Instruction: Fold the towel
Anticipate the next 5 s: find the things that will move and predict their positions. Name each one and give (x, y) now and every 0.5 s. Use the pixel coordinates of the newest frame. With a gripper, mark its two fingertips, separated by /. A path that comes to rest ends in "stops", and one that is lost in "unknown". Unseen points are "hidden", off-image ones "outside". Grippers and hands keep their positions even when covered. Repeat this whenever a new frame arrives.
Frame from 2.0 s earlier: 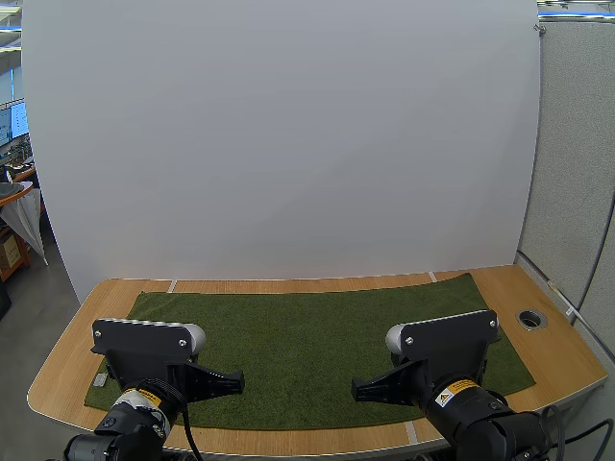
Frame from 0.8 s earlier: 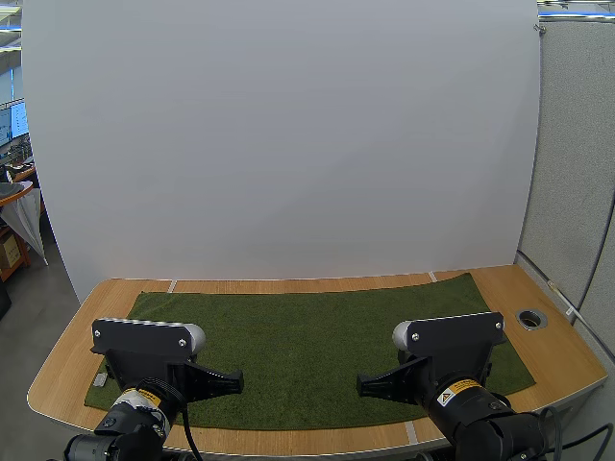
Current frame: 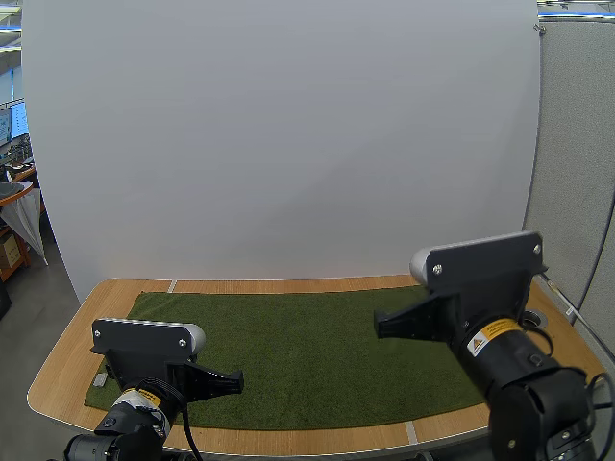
robot's right gripper: (428, 273)/(428, 273) (440, 271)/(468, 270) (443, 278)/(507, 276) (464, 214)/(531, 221) (450, 170)/(507, 176) (455, 196)/(500, 198) (479, 223)/(514, 226) (480, 247)/(509, 247) (480, 258)/(507, 259) (478, 256)/(505, 255) (473, 269)/(496, 266)

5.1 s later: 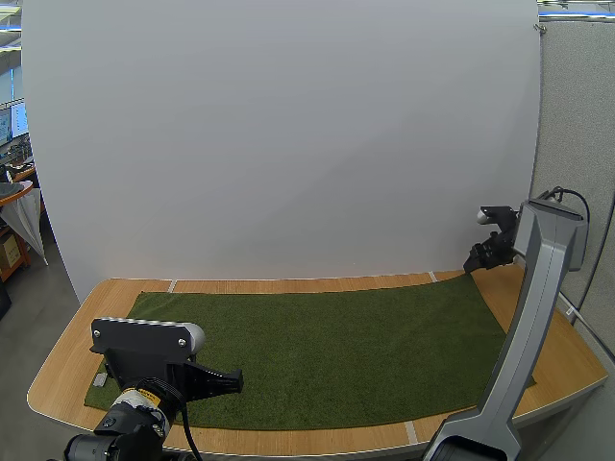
green towel: (309, 354) (309, 354) (309, 354) (309, 354) (309, 354) (309, 352) (307, 351) (300, 351) (286, 351) (262, 353) (245, 354)
robot's right gripper: (472, 270)/(494, 268) (462, 278)/(484, 275) (469, 280)/(478, 279) (470, 280)/(477, 279) (473, 280)/(474, 280) (472, 257)/(472, 257) (450, 242)/(450, 242) (403, 233)/(403, 233) (342, 213)/(343, 213) (256, 232)/(257, 232) (210, 240)/(210, 240)

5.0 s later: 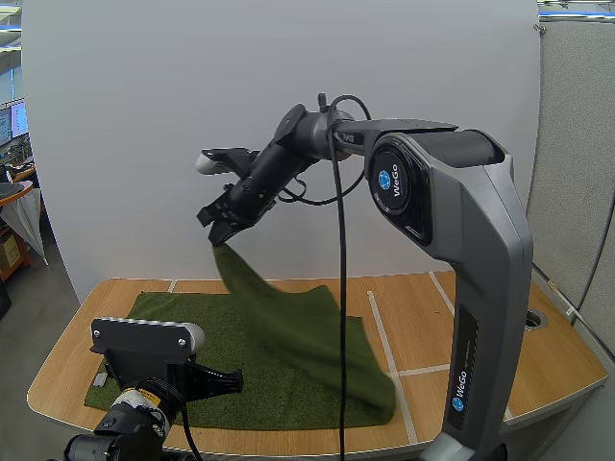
green towel: (245, 354) (237, 354) (230, 352) (223, 353) (217, 354) (214, 356) (211, 357) (209, 358) stops
robot's right gripper: (210, 240)/(210, 240) (205, 237)/(206, 237) (187, 242)/(188, 242) (168, 238)/(168, 237) (150, 244)/(151, 244) (142, 262)/(142, 262) (139, 272)/(139, 271) (137, 279)/(137, 279) (131, 281)/(132, 281) (132, 287)/(132, 287) (121, 293)/(132, 287)

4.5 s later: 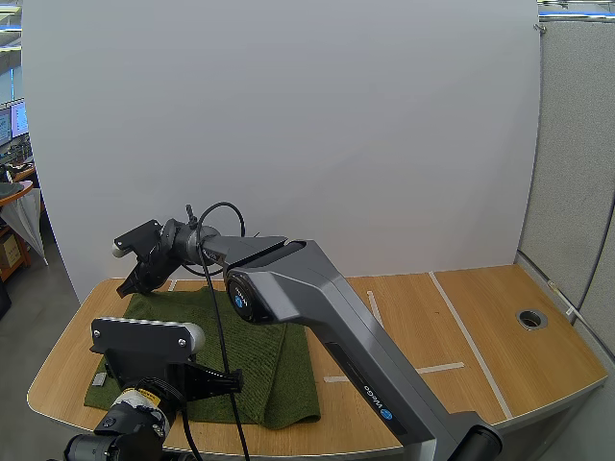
robot's left gripper: (191, 341)/(191, 341) (191, 341)/(191, 341) (191, 341)/(191, 341) (191, 341)/(191, 341) (191, 341)/(191, 341) (178, 304)/(178, 304) (163, 259)/(163, 259) (188, 307)/(188, 307) (226, 288)/(226, 289) (240, 293)/(262, 307) (276, 296)/(295, 310)
robot's right gripper: (132, 287)/(132, 287) (121, 293)/(132, 287) (108, 279)/(134, 263) (142, 229)/(144, 228) (181, 198)/(181, 198) (265, 163)/(265, 163) (326, 135)/(326, 135) (359, 158)/(359, 158) (371, 164)/(371, 164) (393, 191)/(393, 191) (396, 248)/(396, 248)

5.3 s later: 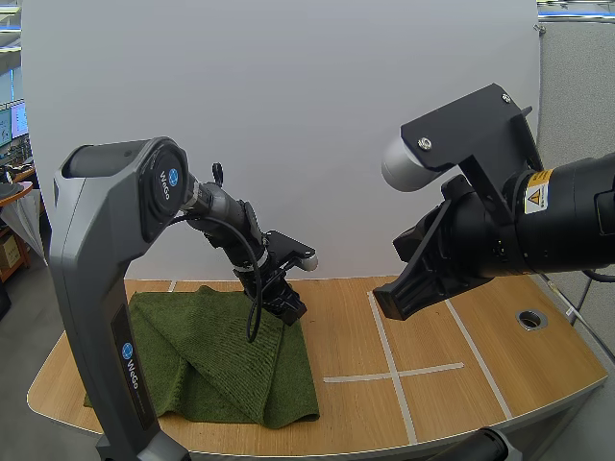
robot's left gripper: (276, 306)/(295, 320) (276, 312)/(294, 325) (276, 316)/(294, 330) (280, 320)/(290, 327) (280, 326)/(280, 327) (274, 320)/(274, 320) (265, 313)/(284, 327) (262, 306)/(287, 324) (272, 301)/(292, 316) (272, 308)/(292, 323) (273, 308)/(291, 322)

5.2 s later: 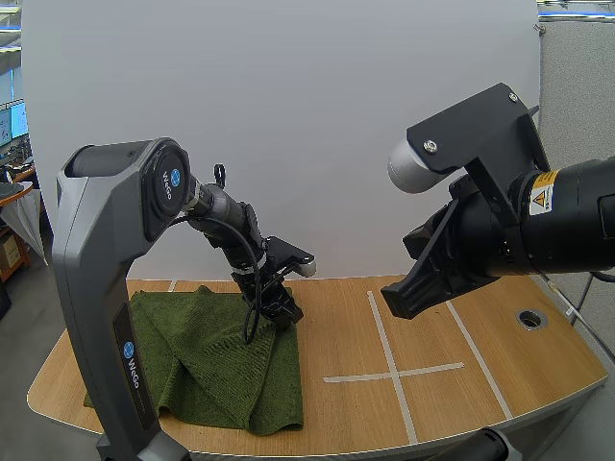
robot's left gripper: (274, 313)/(289, 325) (281, 321)/(281, 322) (254, 309)/(255, 309) (223, 300)/(223, 300) (170, 285)/(170, 285) (130, 296)/(131, 296) (92, 303)/(93, 303) (106, 351)/(106, 351) (92, 355)/(92, 355) (87, 363)/(87, 364) (88, 376)/(89, 376)

